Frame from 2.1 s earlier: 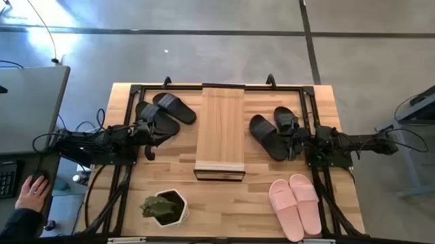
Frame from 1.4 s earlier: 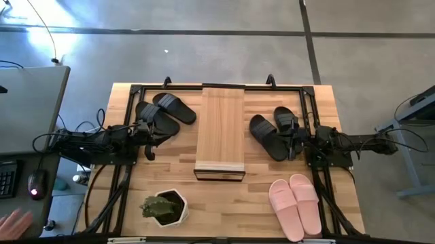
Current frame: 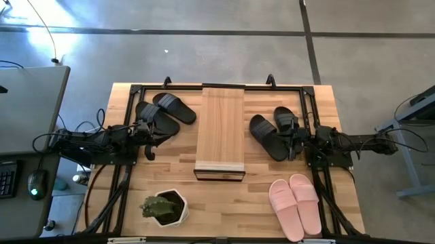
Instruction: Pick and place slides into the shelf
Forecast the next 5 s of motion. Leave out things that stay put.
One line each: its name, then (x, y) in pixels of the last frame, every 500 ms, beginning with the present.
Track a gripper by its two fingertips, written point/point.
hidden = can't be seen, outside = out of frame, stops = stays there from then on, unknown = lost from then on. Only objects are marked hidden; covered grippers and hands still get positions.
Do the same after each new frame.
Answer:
robot's left gripper: (173, 136)/(173, 136) (173, 136)/(173, 136) (166, 125)/(166, 125) (142, 109)/(142, 109) (140, 110)/(140, 110) (153, 114)/(153, 115) (157, 117)/(157, 117) (168, 124)/(168, 124) (178, 129)/(178, 129) stops
robot's right gripper: (272, 135)/(272, 135) (272, 135)/(272, 135) (272, 133)/(272, 133) (305, 117)/(305, 117) (338, 104)/(338, 104) (298, 106)/(298, 106) (281, 121)/(281, 120) (273, 133)/(273, 126) (270, 134)/(269, 127) (269, 134)/(269, 127) (267, 126)/(268, 123)

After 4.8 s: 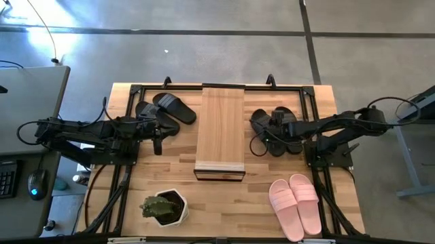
black slide sandal: (268, 133) (261, 134) (270, 121) (247, 124) (233, 131) (224, 134) (223, 133) (221, 134) stops
robot's right gripper: (269, 129)/(270, 122) (266, 123)/(266, 122) (277, 106)/(277, 106) (245, 106)/(245, 106) (220, 123)/(220, 123) (213, 125)/(213, 125) (216, 125)/(215, 124) (218, 130)/(214, 126) (228, 121)/(225, 117) (270, 122)/(270, 117) (281, 126)/(282, 121)

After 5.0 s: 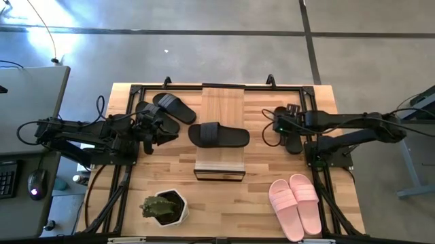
robot's right gripper: (281, 126)/(282, 121) (282, 124)/(283, 120) (285, 129)/(288, 124) (291, 137)/(294, 133) (291, 130)/(294, 127) (289, 128)/(292, 125) (287, 123)/(290, 119) (281, 122)/(285, 117) (284, 122)/(288, 116) (287, 124)/(291, 118) (287, 118)/(291, 111)

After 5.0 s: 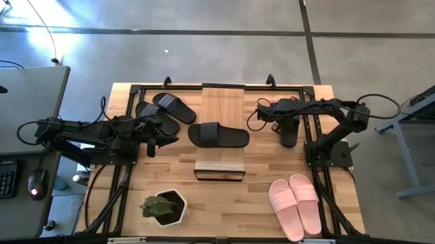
black slide sandal: (288, 123) (289, 121) (290, 122) (292, 119) (265, 98) (237, 95) (224, 102) (220, 105) (220, 110) (220, 114) (221, 116)
robot's right gripper: (287, 118)/(291, 111) (289, 116)/(292, 112) (292, 116)/(292, 116) (298, 110)/(298, 110) (269, 83)/(269, 83) (231, 87)/(231, 87) (217, 98)/(217, 98) (212, 100)/(212, 100) (213, 104)/(213, 104) (215, 109)/(215, 109) (216, 116)/(214, 113)

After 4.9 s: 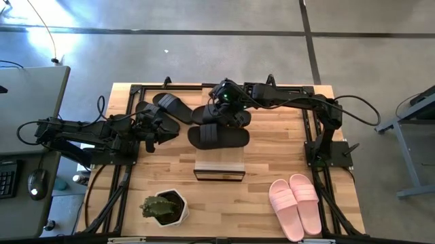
robot's left gripper: (179, 135)/(179, 135) (179, 135)/(179, 135) (179, 135)/(179, 135) (179, 135)/(179, 135) (179, 135)/(179, 135) (179, 134)/(179, 134) (178, 124)/(178, 124) (178, 120)/(178, 120) (182, 121)/(182, 121) (183, 124)/(184, 124) (184, 126)/(184, 126)
robot's right gripper: (216, 115)/(214, 113) (216, 115)/(213, 112) (218, 117)/(215, 113) (220, 118)/(217, 114) (222, 116)/(220, 112) (230, 111)/(228, 107) (256, 108)/(256, 108) (258, 123)/(258, 123) (255, 124)/(255, 124) (252, 119)/(252, 119) (251, 117)/(251, 117)

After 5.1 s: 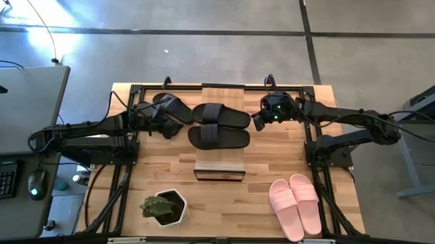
robot's left gripper: (184, 126)/(184, 126) (184, 127)/(184, 127) (175, 110)/(175, 110) (159, 106)/(159, 106) (145, 105)/(145, 105) (143, 112)/(143, 112) (155, 114)/(156, 114) (161, 111)/(161, 111) (162, 113)/(164, 114) (150, 115)/(157, 117) (150, 113)/(156, 116)
robot's right gripper: (251, 116)/(251, 116) (255, 113)/(255, 113) (260, 110)/(260, 110) (258, 116)/(258, 116) (258, 120)/(258, 120) stops

